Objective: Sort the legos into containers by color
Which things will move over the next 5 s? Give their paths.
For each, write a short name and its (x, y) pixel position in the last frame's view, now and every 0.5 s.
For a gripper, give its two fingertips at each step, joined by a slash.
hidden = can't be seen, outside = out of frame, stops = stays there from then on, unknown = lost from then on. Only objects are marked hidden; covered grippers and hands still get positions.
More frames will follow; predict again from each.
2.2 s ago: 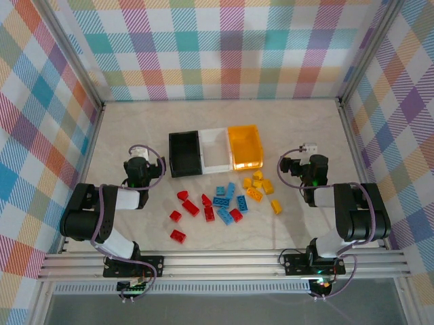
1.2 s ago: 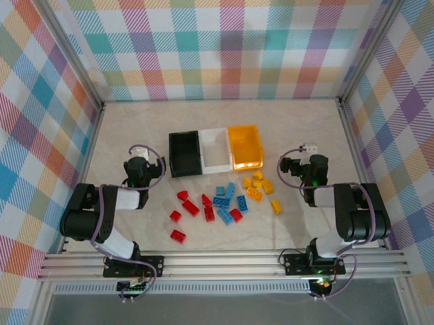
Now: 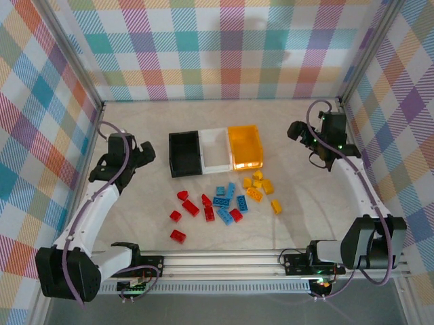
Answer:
narrow yellow lego brick: (276, 207) (276, 207) (276, 207) (276, 207) (276, 207) (276, 207) (276, 207) (276, 207) (275, 198) (272, 175) (261, 154)
robot's left gripper: (122, 159)/(146, 149) (131, 172)/(153, 159) (152, 182)/(174, 173) (163, 194)/(186, 187) (169, 196)/(192, 189) (169, 196)/(192, 187) (168, 196)/(191, 187) (168, 196)/(191, 188) (170, 196)/(192, 187) (177, 190)/(198, 181) (174, 185)/(194, 176)
robot's right gripper: (294, 129)/(315, 140) (281, 135)/(301, 146) (262, 158)/(283, 166) (266, 197)/(285, 202) (269, 206)/(285, 210) (270, 208)/(283, 210) (271, 207)/(281, 208) (274, 206)/(279, 207) (277, 203)/(282, 204) (273, 177)/(278, 178) (258, 152)/(263, 153)

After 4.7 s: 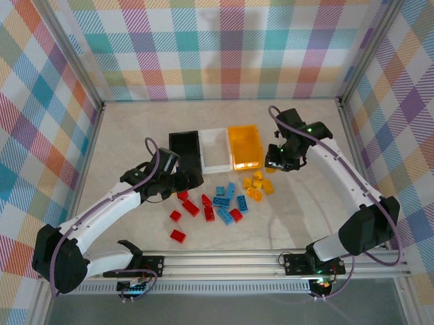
narrow yellow lego brick: (271, 167) (254, 146) (245, 144) (241, 148) (239, 149) stops
rounded yellow lego brick: (267, 186) (267, 186) (267, 186) (267, 186) (267, 186) (267, 186) (267, 186) (267, 186) (268, 186) (269, 185) (264, 178)
robot's left gripper: (177, 188)/(199, 180) (171, 189)/(191, 179) (169, 194)/(190, 182) (168, 194)/(188, 182) (168, 194)/(188, 182) (166, 192)/(186, 180) (166, 192)/(185, 179) (170, 192)/(190, 180) stops
robot's right gripper: (269, 166)/(274, 167) (252, 146)/(257, 147) (243, 143)/(247, 144) (239, 148)/(243, 149) (237, 150)/(243, 151) (236, 150)/(244, 152) (247, 145)/(258, 146) (264, 188)/(274, 189) (265, 192)/(275, 192) (265, 188)/(273, 188) (269, 181)/(276, 181)

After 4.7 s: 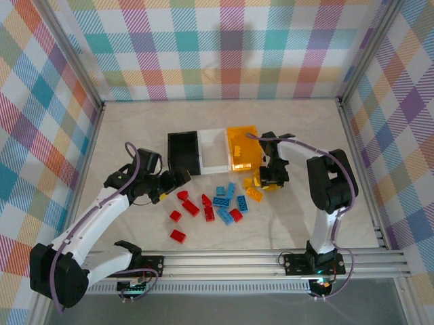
rounded yellow lego brick: (269, 185) (261, 173) (252, 161) (245, 151) (245, 153) stops
rounded red lego brick: (182, 195) (182, 195) (182, 195) (182, 195) (182, 195) (182, 196) (182, 196) (179, 192) (180, 174) (185, 157) (185, 158)
robot's left gripper: (169, 193)/(188, 180) (173, 196)/(193, 185) (167, 202)/(188, 191) (168, 200)/(189, 194) (173, 191)/(192, 190) (176, 192)/(192, 192) (176, 197)/(188, 197) (178, 195)/(185, 195) (176, 164)/(183, 164) (181, 157)/(188, 157) (178, 155)/(190, 154)
robot's right gripper: (266, 188)/(273, 188) (260, 162)/(267, 163) (243, 146)/(249, 148) (240, 149)/(252, 151) (252, 166)/(266, 170) (253, 174)/(267, 179) (247, 172)/(261, 176) (245, 173)/(259, 177) (241, 178)/(255, 181) (239, 196)/(254, 197) (240, 196)/(254, 198)

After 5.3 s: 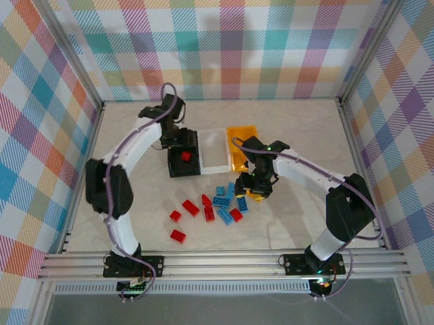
small square red lego brick: (175, 216) (175, 216) (175, 216) (175, 216) (175, 216) (175, 216) (180, 194) (188, 156) (181, 163) (178, 165) (178, 165)
robot's left gripper: (174, 145)/(189, 144) (164, 209)/(181, 206) (165, 219)/(181, 215) (169, 212)/(186, 213) (170, 215)/(183, 217) (174, 215)/(181, 215) (173, 193)/(180, 192) (185, 154)/(192, 154) (175, 155)/(191, 154) (165, 205)/(184, 205) (165, 224)/(188, 226)
robot's right gripper: (239, 196)/(253, 198) (232, 203)/(246, 203) (230, 207)/(245, 207) (232, 207)/(247, 207) (233, 207)/(248, 207) (233, 207)/(248, 207) (233, 207)/(248, 206) (235, 202)/(250, 201) (233, 200)/(249, 199) (235, 205)/(254, 204) (239, 209)/(260, 209)

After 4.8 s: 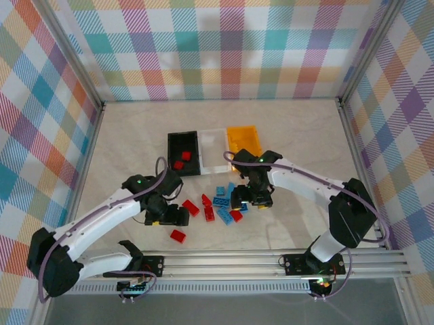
wide red lego brick: (178, 236) (178, 236) (178, 236) (178, 237) (178, 237) (176, 230) (184, 161) (184, 155) (191, 161) stops
robot's left gripper: (161, 223)/(183, 223) (170, 227)/(192, 231) (170, 230)/(190, 234) (171, 233)/(189, 237) (173, 235)/(186, 238) (172, 229)/(184, 230) (179, 159)/(190, 159) (180, 154)/(192, 154) (177, 154)/(194, 154) (168, 159)/(186, 157) (163, 174)/(182, 172)
robot's right gripper: (237, 208)/(257, 207) (242, 210)/(262, 210) (244, 211)/(265, 212) (245, 213)/(266, 213) (246, 215)/(267, 215) (246, 215)/(267, 216) (245, 207)/(266, 207) (247, 208)/(268, 206) (242, 208)/(258, 207) (236, 206)/(250, 203) (238, 203)/(248, 201)

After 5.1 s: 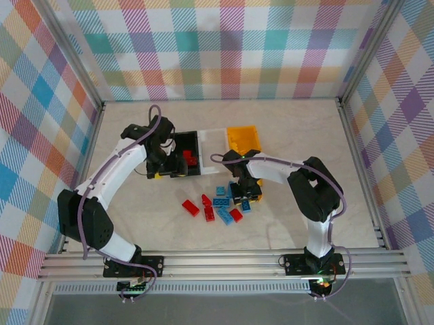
blue lego brick: (245, 204) (239, 191) (212, 147) (215, 154) (213, 153) (210, 150) (210, 149) stops
narrow blue lego brick: (231, 190) (231, 190) (231, 190) (231, 190) (231, 190) (231, 190) (231, 191) (233, 188) (213, 148) (216, 156) (218, 158)
robot's left gripper: (163, 177)/(182, 175) (162, 184)/(181, 182) (169, 203)/(188, 200) (168, 207)/(187, 203) (172, 209)/(191, 203) (175, 206)/(191, 199) (172, 207)/(189, 199) (173, 207)/(189, 200) (173, 208)/(189, 200) (171, 209)/(187, 201) (173, 213)/(189, 203)
robot's right gripper: (240, 203)/(248, 201) (238, 193)/(245, 192) (207, 146)/(214, 145) (213, 150)/(221, 151) (217, 155)/(229, 155) (229, 186)/(240, 186) (227, 188)/(236, 188) (230, 184)/(236, 184) (209, 144)/(215, 144) (211, 146)/(220, 146) (224, 156)/(235, 157)

